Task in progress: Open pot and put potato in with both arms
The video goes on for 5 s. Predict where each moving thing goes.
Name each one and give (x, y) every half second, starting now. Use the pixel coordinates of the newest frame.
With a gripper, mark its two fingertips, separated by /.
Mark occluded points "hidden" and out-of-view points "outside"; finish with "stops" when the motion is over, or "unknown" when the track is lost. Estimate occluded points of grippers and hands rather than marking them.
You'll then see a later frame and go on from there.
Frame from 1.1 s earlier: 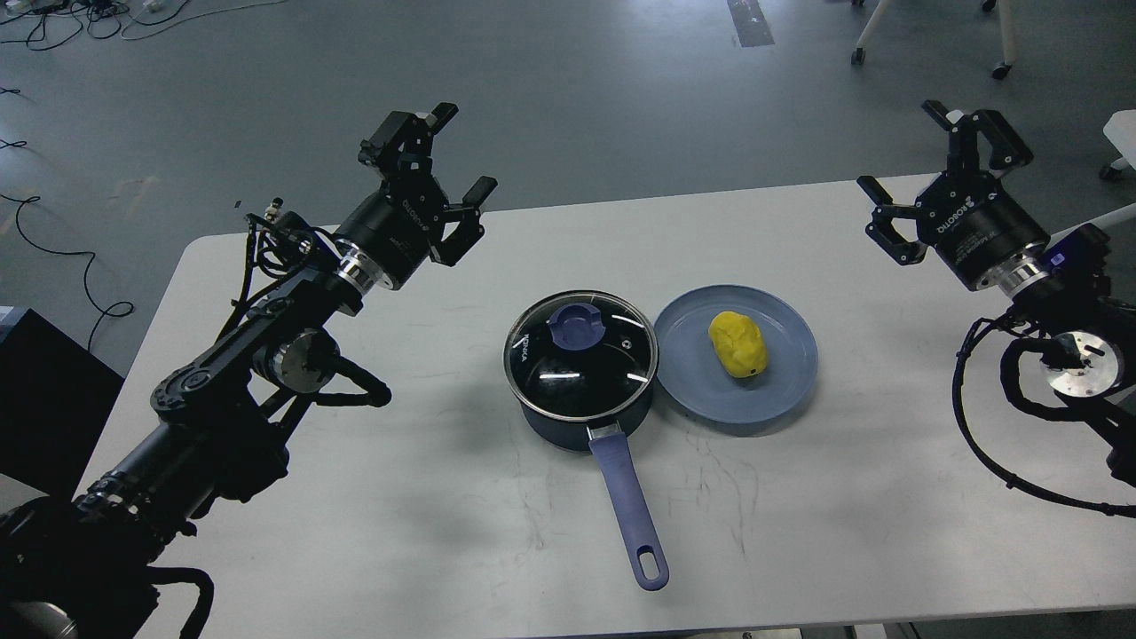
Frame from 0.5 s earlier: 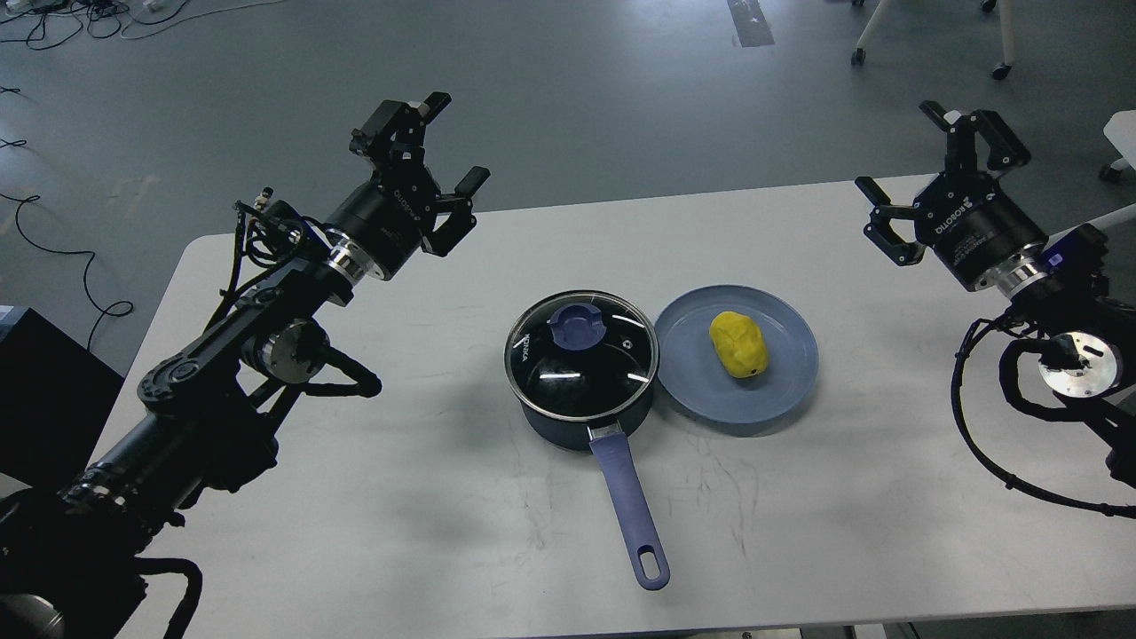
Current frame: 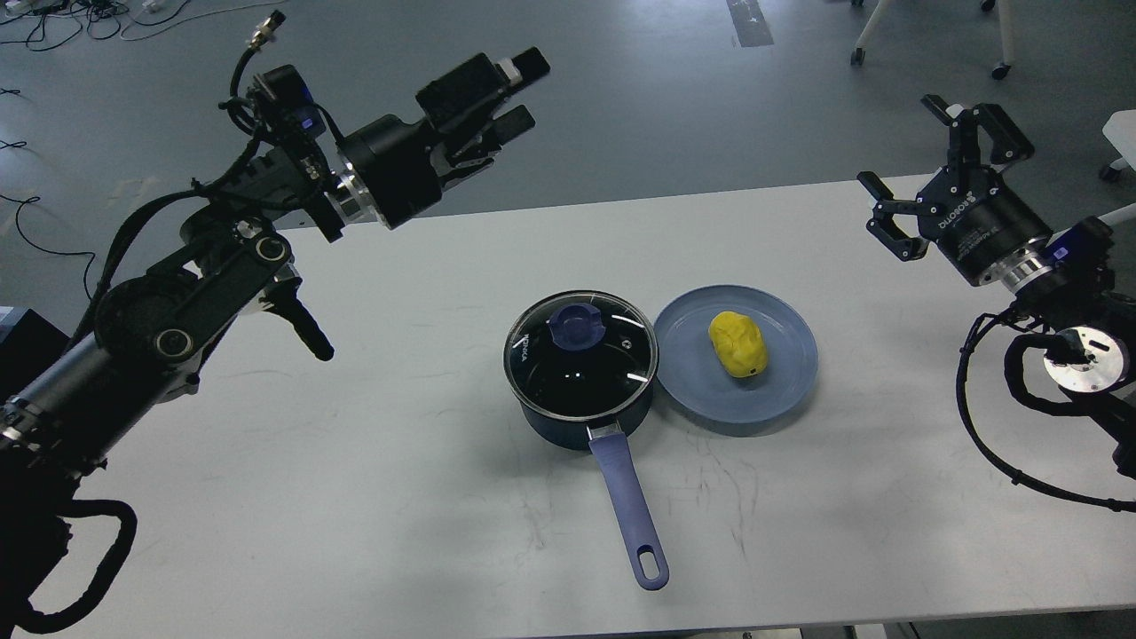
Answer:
glass lid with blue knob: (580, 355) (580, 355) (580, 355) (580, 354) (566, 353) (450, 378) (333, 403) (309, 420) (310, 426) stops
robot's left gripper: (568, 73)/(549, 116) (659, 296)/(615, 245) (630, 345)/(592, 291) (611, 348)/(582, 312) (603, 324)/(593, 310) (425, 297)/(411, 284) (334, 372)/(317, 362) (330, 399)/(300, 385) (330, 408)/(278, 387) (358, 187)/(333, 225) (339, 40)/(376, 115)
robot's right gripper: (933, 96)/(869, 166) (946, 92)/(882, 163) (948, 93)/(884, 164) (947, 95)/(883, 166) (946, 97)/(882, 168) (947, 96)/(884, 168) (945, 97)/(882, 169) (942, 97)/(880, 169) (947, 94)/(883, 166) (968, 77)/(905, 154) (846, 150)/(863, 195)

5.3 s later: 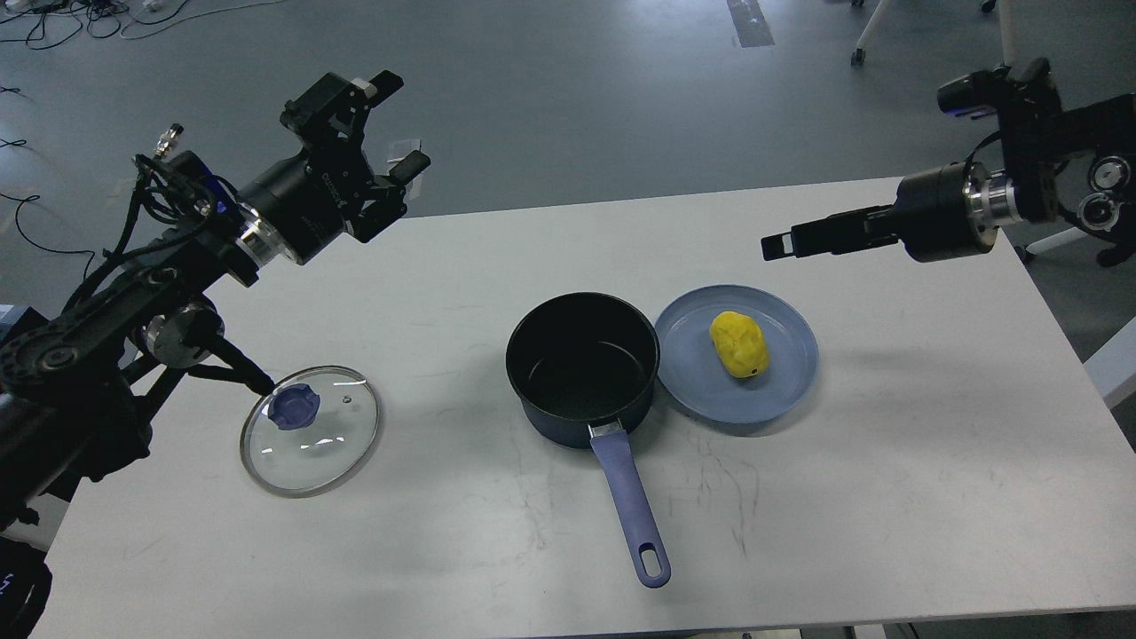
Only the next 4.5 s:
yellow potato: (738, 344) (738, 344) (738, 344) (738, 344) (735, 345) (711, 295) (622, 288) (582, 332) (600, 353) (592, 354)
robot's right gripper: (771, 243)/(818, 240) (752, 308)/(801, 276) (743, 337)/(790, 300) (730, 360)/(777, 326) (727, 356)/(745, 344) (730, 305)/(742, 298) (592, 278)/(604, 272) (555, 337)/(603, 308) (572, 131)/(624, 144) (782, 14)/(758, 95)

